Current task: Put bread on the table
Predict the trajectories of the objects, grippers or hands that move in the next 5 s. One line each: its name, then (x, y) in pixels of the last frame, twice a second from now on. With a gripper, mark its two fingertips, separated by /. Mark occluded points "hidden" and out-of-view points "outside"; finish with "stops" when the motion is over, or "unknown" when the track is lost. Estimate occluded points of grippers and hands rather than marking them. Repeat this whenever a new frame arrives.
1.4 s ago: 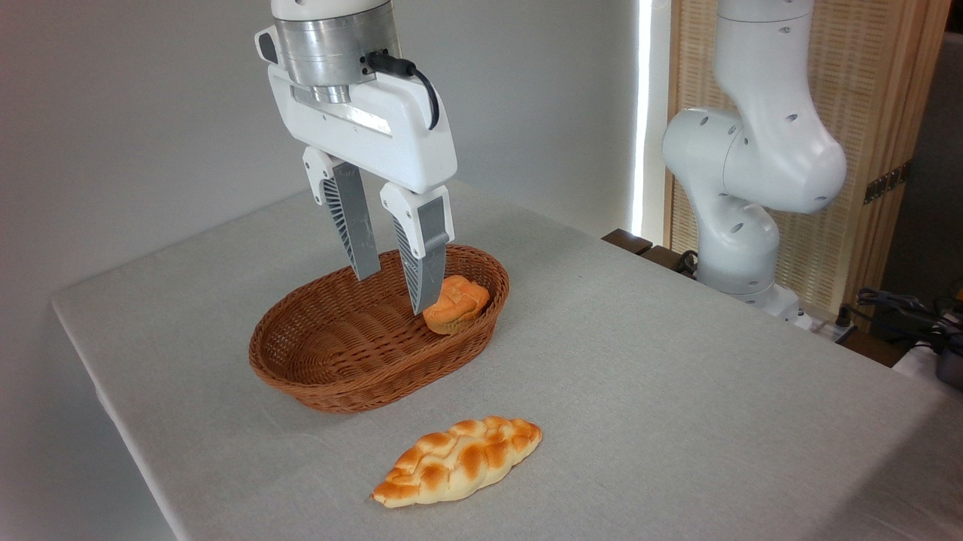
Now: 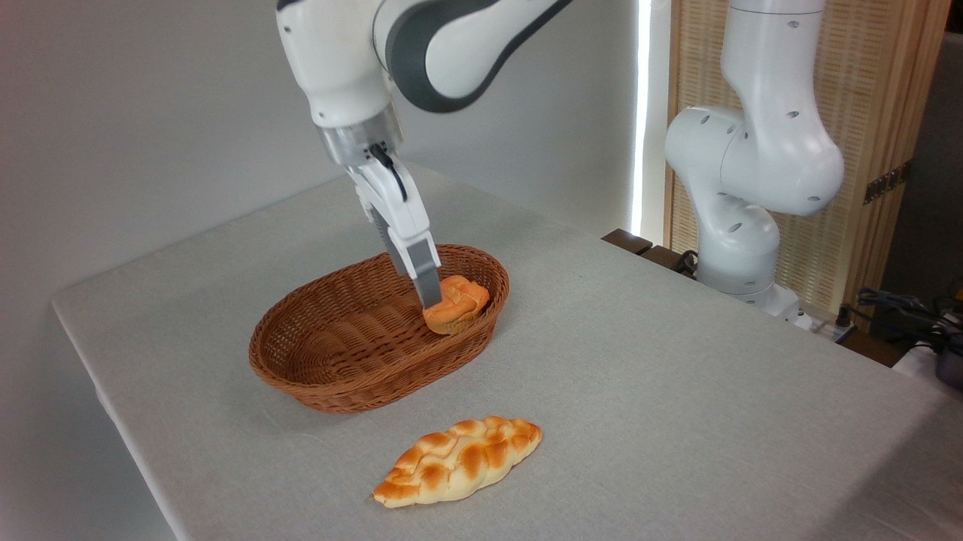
round orange bread roll: (456, 305) (456, 306) (456, 307) (452, 306) (436, 298) (475, 315) (556, 360) (558, 372) (559, 384) stops
robot gripper: (408, 272)/(433, 305) (419, 287)/(444, 318) (428, 298)/(449, 324) (428, 300)/(442, 320) (411, 289)/(426, 309) (447, 307)/(464, 325) (514, 344)/(534, 367) (485, 336)/(514, 363) (456, 328)/(494, 358) (397, 272)/(444, 308) (356, 238)/(408, 275)

